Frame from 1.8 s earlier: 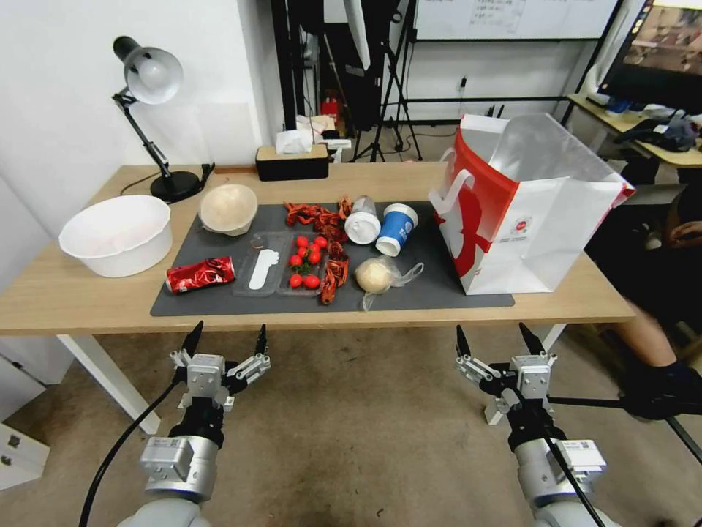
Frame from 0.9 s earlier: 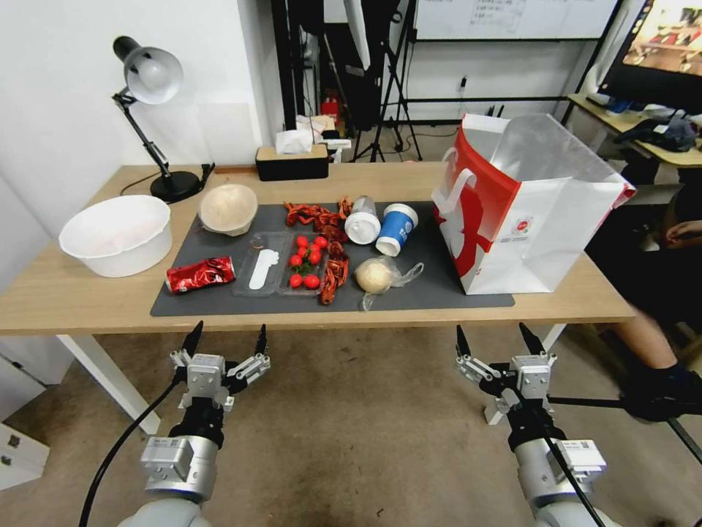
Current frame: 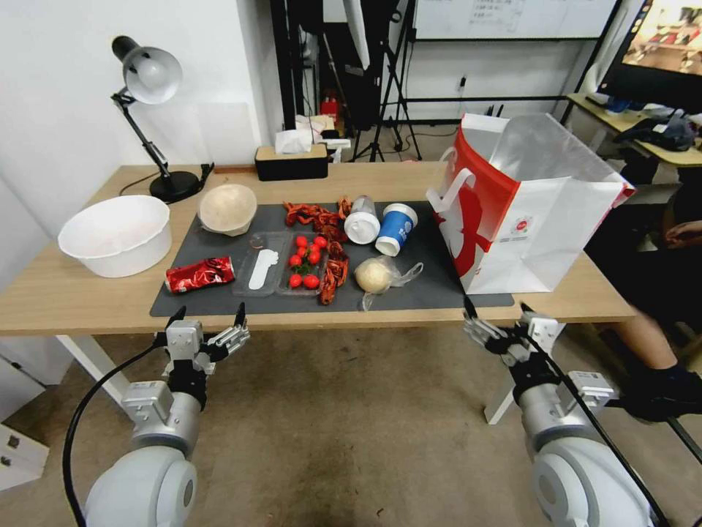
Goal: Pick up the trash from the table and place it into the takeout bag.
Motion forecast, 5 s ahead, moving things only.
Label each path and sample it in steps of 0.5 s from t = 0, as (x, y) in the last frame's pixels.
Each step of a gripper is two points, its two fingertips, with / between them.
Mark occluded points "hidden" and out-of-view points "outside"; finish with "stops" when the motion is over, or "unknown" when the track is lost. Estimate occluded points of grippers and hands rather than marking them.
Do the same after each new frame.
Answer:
bun in plastic wrap: (376, 277) (376, 277) (376, 277) (376, 277) (376, 276) (375, 273) (382, 249) (451, 152) (532, 121) (550, 151) hidden
robot's right gripper: (526, 304)/(471, 298) (494, 287)/(442, 286) (449, 263)/(406, 264) (401, 260)/(362, 263) (386, 269)/(351, 273) (378, 273)/(363, 275) (375, 269)/(372, 269) (461, 128)/(457, 128) (526, 98)/(522, 97) (571, 140)/(550, 135) (582, 128)/(531, 113)

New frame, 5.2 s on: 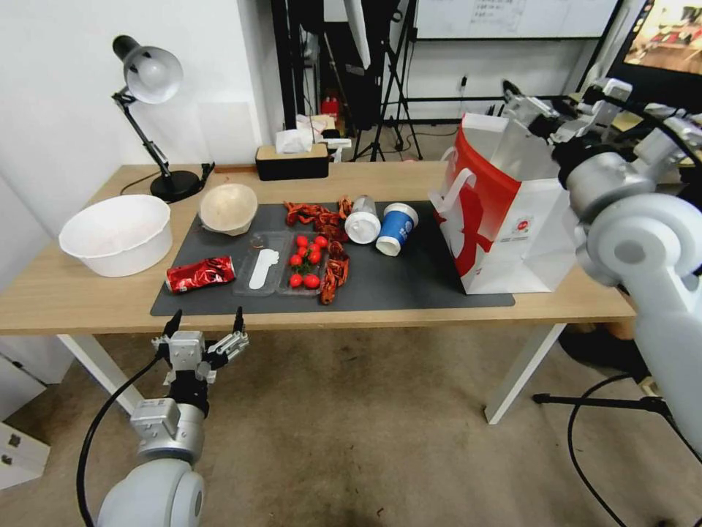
blue paper cup: (396, 228) (396, 228) (396, 228) (396, 228) (396, 228) (396, 228) (396, 228) (395, 227) (396, 224) (397, 219) (407, 154)
robot's right gripper: (559, 94)/(512, 76) (470, 183)/(418, 199) (474, 290)/(418, 309) (491, 334)/(436, 342) (483, 309)/(428, 313) (448, 264)/(401, 265) (419, 241)/(376, 240) (412, 239)/(378, 239) (403, 242)/(387, 242) (401, 244)/(399, 244) (394, 211)/(392, 211)

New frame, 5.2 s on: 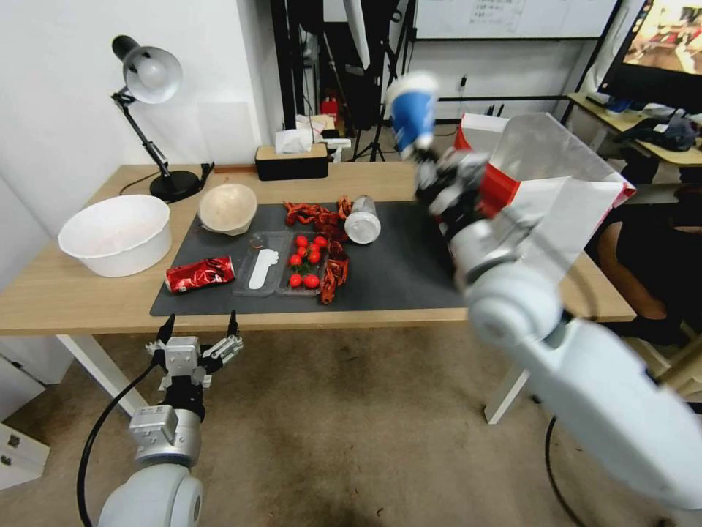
blue paper cup: (414, 112) (563, 81) hidden hidden hidden hidden hidden hidden hidden hidden hidden
robot's right gripper: (394, 199)/(392, 199) (457, 103)/(455, 103) (565, 128)/(537, 123) (556, 77)/(500, 62) (457, 170)/(398, 197) (455, 261)/(395, 287) (484, 323)/(425, 330) (477, 326)/(422, 329) (442, 244)/(395, 245) (396, 218)/(354, 218) (393, 218)/(352, 220)

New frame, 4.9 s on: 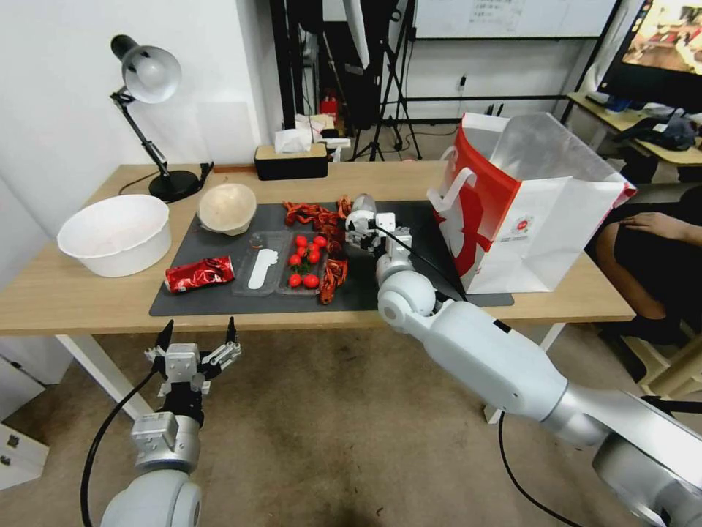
clear plastic cup with white lid: (362, 218) (364, 218) (366, 217) (373, 193) (409, 104) (509, 126) hidden hidden hidden hidden hidden
robot's right gripper: (393, 219)/(352, 220) (387, 216)/(347, 219) (380, 218)/(349, 220) (375, 211)/(345, 213) (435, 90)/(395, 85) (552, 135)/(508, 128) (565, 138)/(506, 126) (516, 63)/(459, 61) (460, 223)/(401, 252) (478, 317)/(420, 328) (474, 339)/(419, 347)

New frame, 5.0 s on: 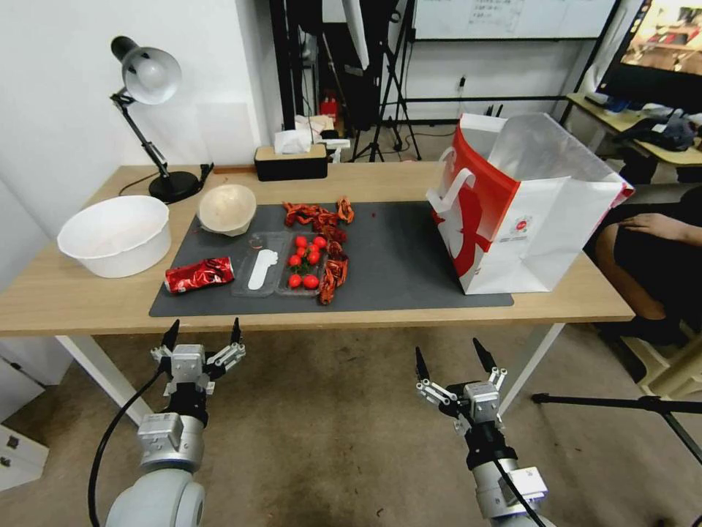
crushed red soda can: (201, 274) (201, 274) (201, 274) (201, 274) (201, 274) (201, 274) (222, 239) (244, 204) (265, 169) (356, 130) (438, 120)
robot's left gripper: (180, 321)/(237, 319) (176, 301)/(232, 307) (181, 245)/(222, 277) (172, 262)/(199, 301) (157, 266)/(184, 303) (171, 265)/(197, 300) (179, 265)/(198, 289) (188, 262)/(202, 281) (250, 170)/(267, 190) (334, 134)/(349, 155) (430, 107)/(444, 129)
robot's right gripper: (474, 339)/(419, 347) (477, 333)/(420, 342) (476, 325)/(419, 332) (468, 313)/(412, 322) (459, 305)/(405, 316) (459, 305)/(405, 316) (460, 305)/(406, 316) (459, 305)/(406, 315) (460, 301)/(406, 312) (463, 298)/(409, 310) (465, 295)/(411, 308)

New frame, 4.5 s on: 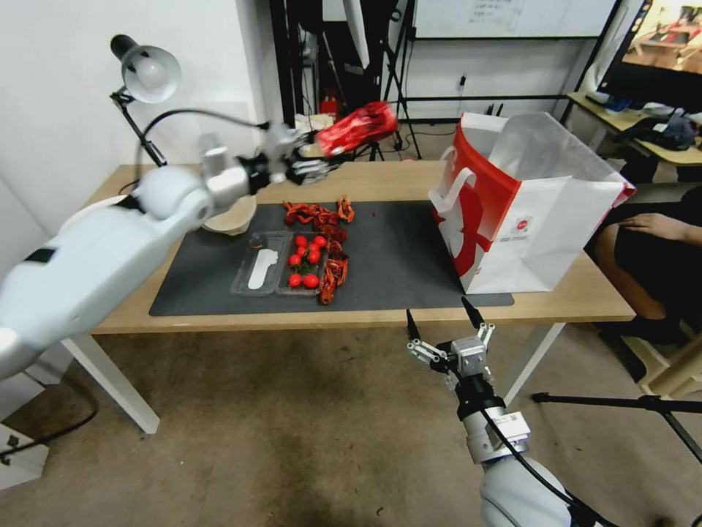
crushed red soda can: (356, 130) (438, 120) (519, 110) hidden hidden hidden hidden hidden hidden hidden hidden
robot's left gripper: (334, 134)/(349, 155) (430, 107)/(444, 129) (490, 106)/(504, 130) (512, 117)/(528, 143) (487, 82)/(519, 121) (364, 65)/(402, 92) (247, 123)/(288, 145) (188, 187)/(235, 206) (138, 260)/(194, 265) (119, 299)/(179, 298) (128, 311)/(187, 310)

